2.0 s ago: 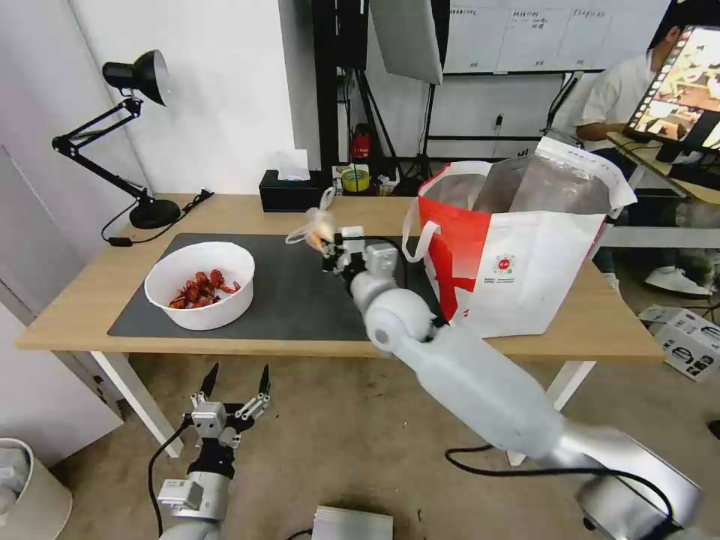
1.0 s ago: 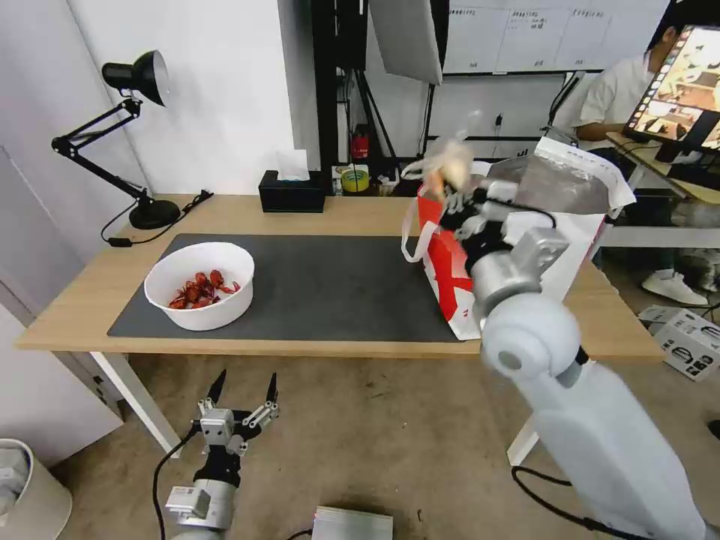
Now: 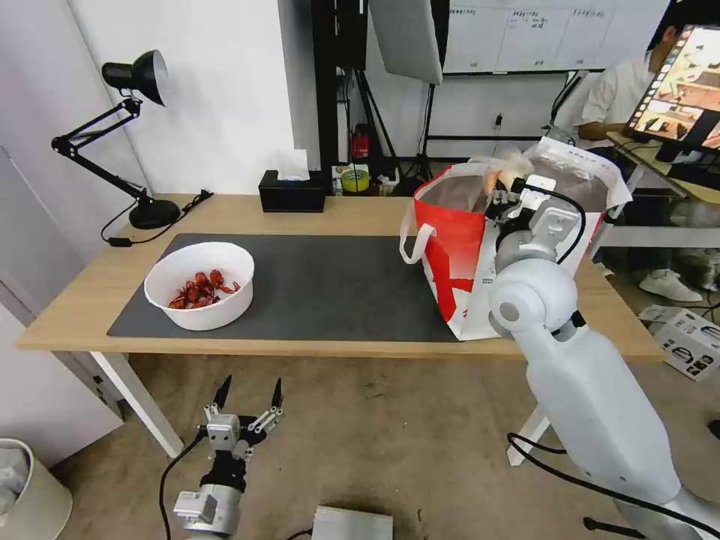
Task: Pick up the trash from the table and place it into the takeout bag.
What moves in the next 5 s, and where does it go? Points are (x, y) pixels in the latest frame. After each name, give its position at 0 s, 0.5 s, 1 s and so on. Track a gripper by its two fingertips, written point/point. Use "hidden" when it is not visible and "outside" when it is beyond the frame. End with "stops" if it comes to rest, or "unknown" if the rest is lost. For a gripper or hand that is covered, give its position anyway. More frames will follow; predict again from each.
robot's left gripper: (229, 379)/(280, 381) (230, 379)/(281, 381) (228, 378)/(280, 381) (228, 376)/(280, 378) (227, 373)/(279, 375) (227, 372)/(279, 374) (227, 372)/(279, 373) (196, 350)/(249, 346) (122, 305)/(176, 287) (112, 289)/(162, 275) (116, 302)/(165, 289)
robot's right gripper: (520, 188)/(500, 183) (518, 182)/(470, 168) (434, 194)/(384, 202) (465, 258)/(410, 276) (508, 340)/(448, 348) (516, 375)/(459, 378) (527, 367)/(469, 368) (525, 364)/(468, 365) (510, 356)/(455, 360) (507, 348)/(451, 353) (506, 346)/(451, 351)

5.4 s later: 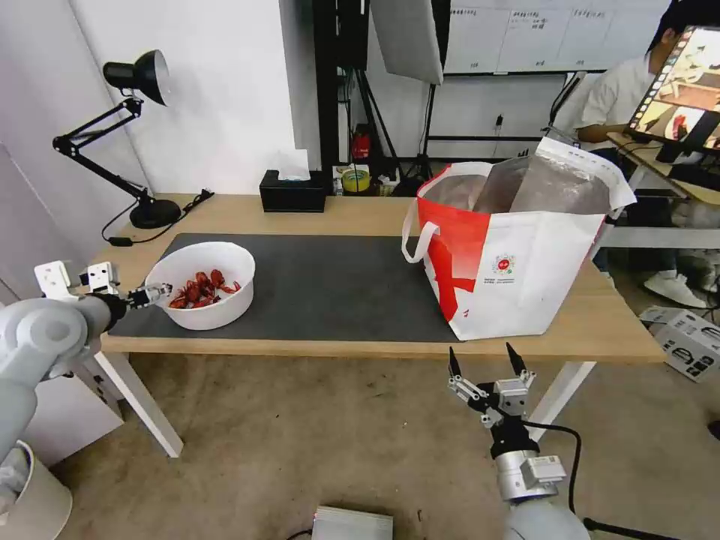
white bowl of crayfish: (200, 286) (201, 288) (204, 291) (204, 291) (226, 235) (283, 191) (369, 155) (454, 128) (503, 137) (520, 166) (527, 190)
robot's left gripper: (124, 299)/(171, 285) (145, 297)/(173, 289) (160, 295)/(162, 295) (160, 283)/(160, 283) (180, 224)/(180, 224) (226, 182)/(226, 182) (315, 126)/(315, 126) (394, 102)/(395, 102) (444, 111)/(445, 111) (463, 143)/(463, 142) (472, 173)/(473, 173)
robot's right gripper: (507, 346)/(452, 350) (507, 346)/(453, 350) (508, 346)/(453, 350) (507, 347)/(453, 351) (507, 348)/(452, 352) (506, 349)/(452, 352) (511, 351)/(456, 353) (515, 355)/(460, 355) (519, 352)/(463, 351) stops

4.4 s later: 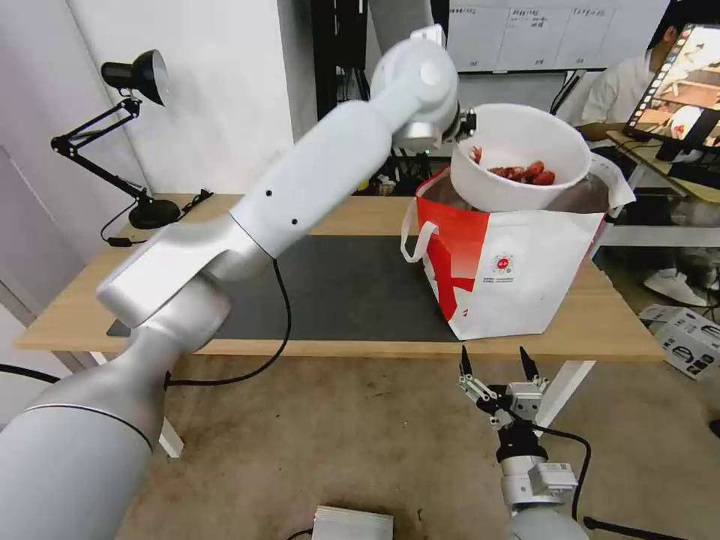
white bowl of crayfish: (519, 161) (525, 185) (530, 204) (519, 210) (518, 197) (510, 194) (503, 191) (497, 189) hidden hidden hidden
robot's left gripper: (460, 137)/(460, 137) (474, 165)/(474, 165) (471, 183)/(472, 183) (461, 195)/(461, 195) (462, 175)/(462, 175) (467, 158)/(467, 158) (467, 151)/(467, 151) (447, 163)/(448, 163) (451, 175)/(469, 176) (407, 78)/(458, 73) (278, 98)/(331, 111)

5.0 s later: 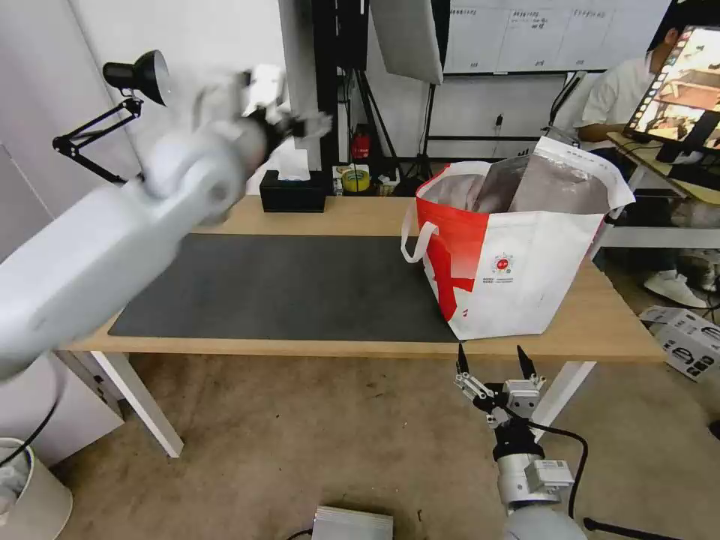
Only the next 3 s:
robot's left gripper: (278, 98)/(331, 111) (200, 189)/(254, 207) (175, 239)/(232, 250) (156, 305)/(213, 311) (157, 347)/(213, 348) (162, 357)/(219, 359) (163, 357)/(220, 359)
robot's right gripper: (517, 349)/(461, 348) (511, 350)/(455, 351) (527, 356)/(469, 355) (523, 358)/(465, 358) (520, 365)/(463, 366) (518, 371)/(461, 373) (518, 371)/(462, 374)

